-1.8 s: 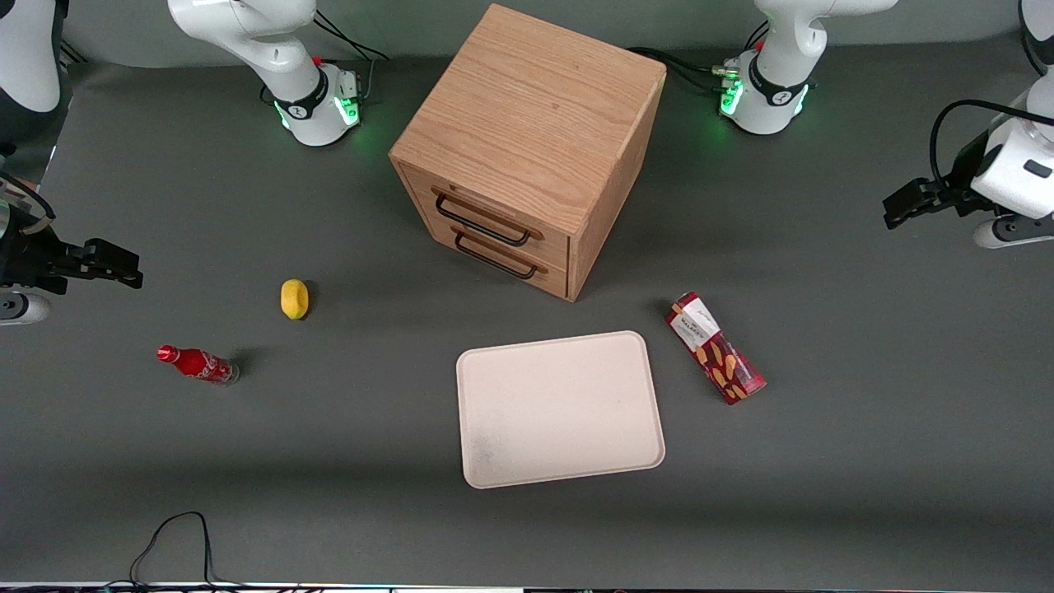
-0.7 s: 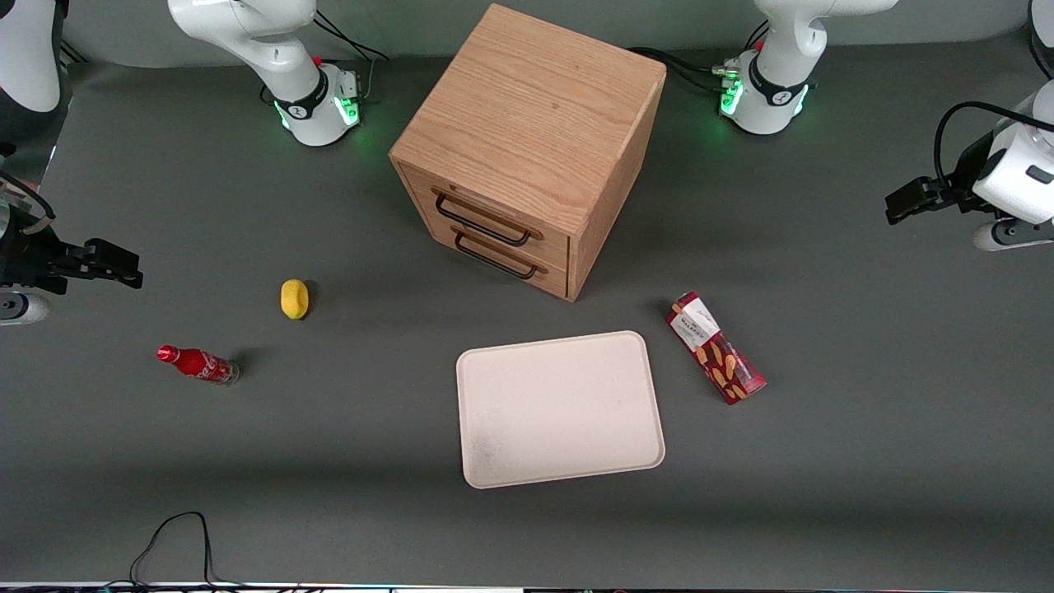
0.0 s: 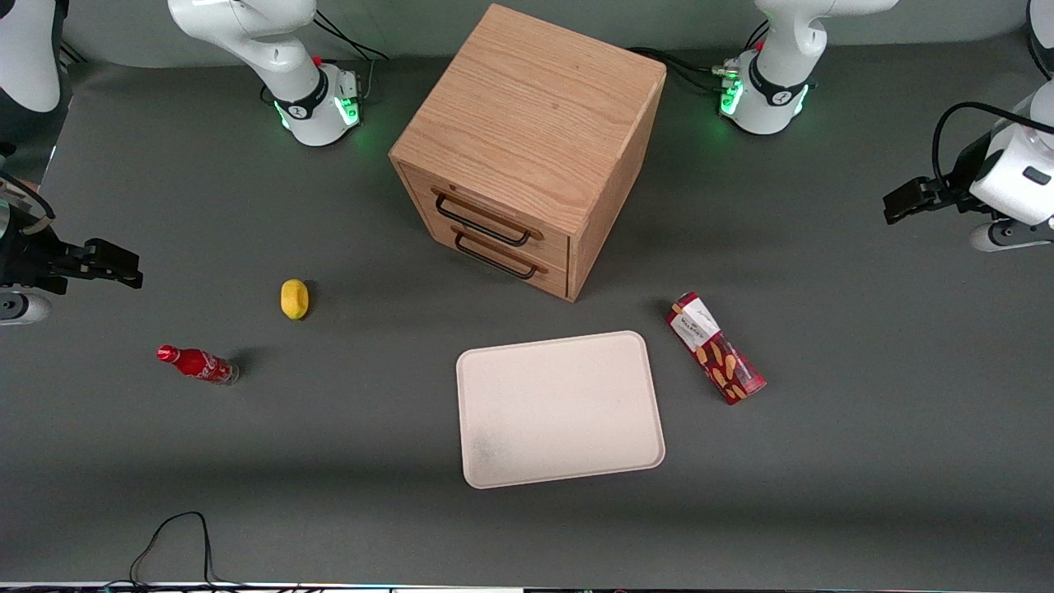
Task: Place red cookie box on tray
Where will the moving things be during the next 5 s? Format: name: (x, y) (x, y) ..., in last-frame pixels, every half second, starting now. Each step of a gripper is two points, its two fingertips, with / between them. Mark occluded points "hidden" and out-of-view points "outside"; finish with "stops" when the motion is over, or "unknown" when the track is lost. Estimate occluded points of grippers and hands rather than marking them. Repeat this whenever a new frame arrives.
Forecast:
red cookie box: (716, 349) (716, 349) (716, 349) (716, 349) (716, 349) (716, 349) (716, 349) (716, 349) (716, 349) (716, 346) (730, 326)
gripper: (890, 217)/(956, 206) (890, 213)/(957, 202) (796, 244)/(851, 213) (777, 269)/(825, 231) (750, 307)/(794, 270) (711, 341)/(749, 309) (700, 351)/(735, 323) (695, 354)/(729, 328) (701, 351)/(719, 336) (709, 344)/(710, 343) (725, 322)/(727, 321)

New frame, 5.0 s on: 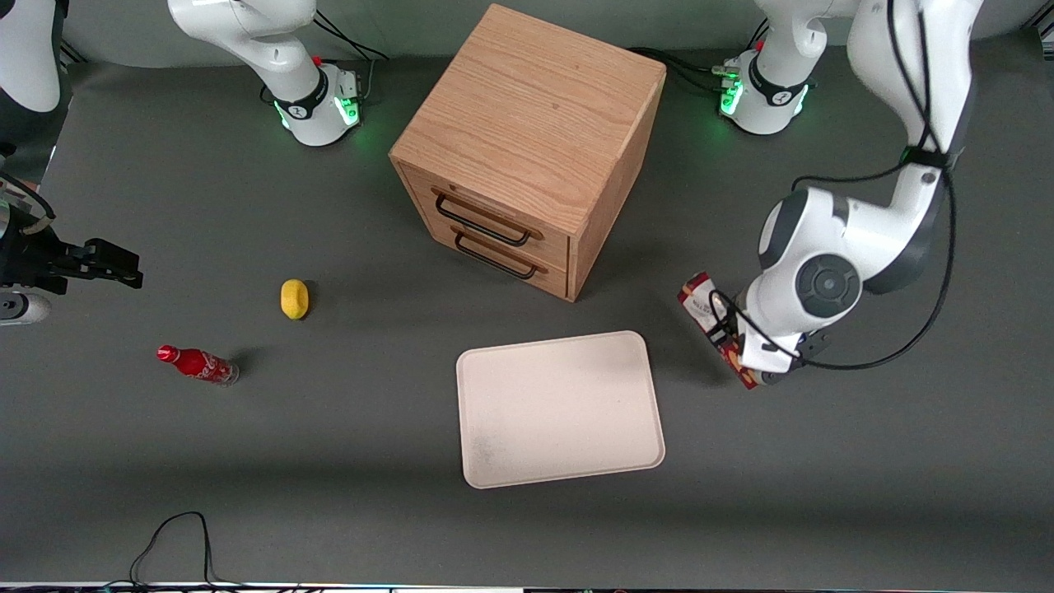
red cookie box: (728, 329) (764, 278) (761, 273) (696, 311) (643, 350) (635, 374) (635, 388) stops
gripper: (724, 325)/(725, 324) (757, 262)/(759, 261) (764, 258)/(767, 257) (688, 308)/(690, 308) (620, 346)/(622, 346) (635, 364)/(637, 364) (627, 385)/(628, 384) (629, 390)/(631, 389) (623, 390)/(636, 388) (608, 393)/(654, 384) (615, 392)/(662, 383)

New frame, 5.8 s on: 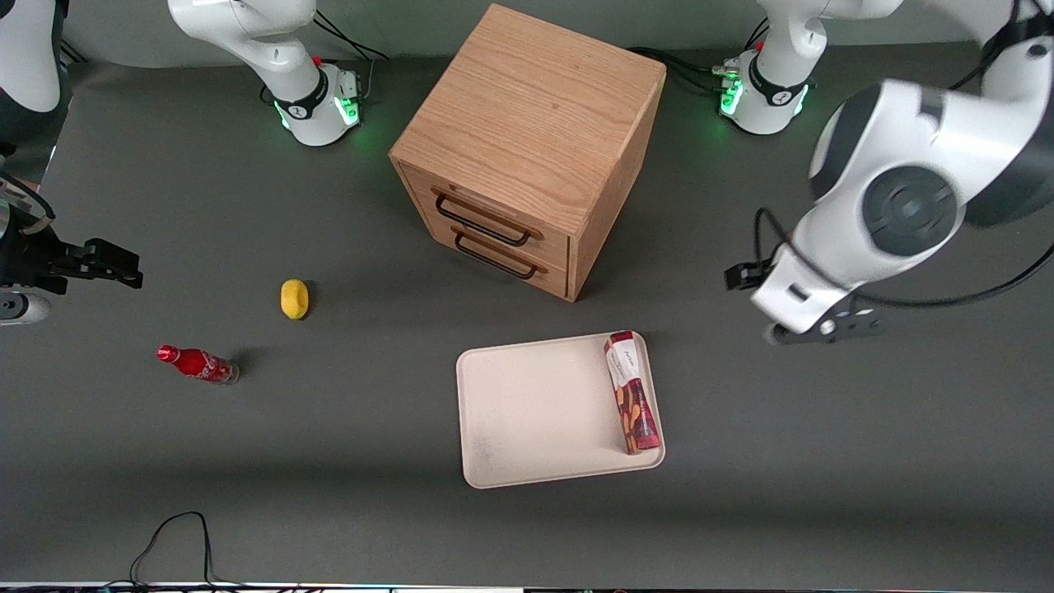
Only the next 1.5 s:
gripper: (741, 284)/(803, 276) (857, 222)/(925, 213) (897, 218)/(967, 210) unknown

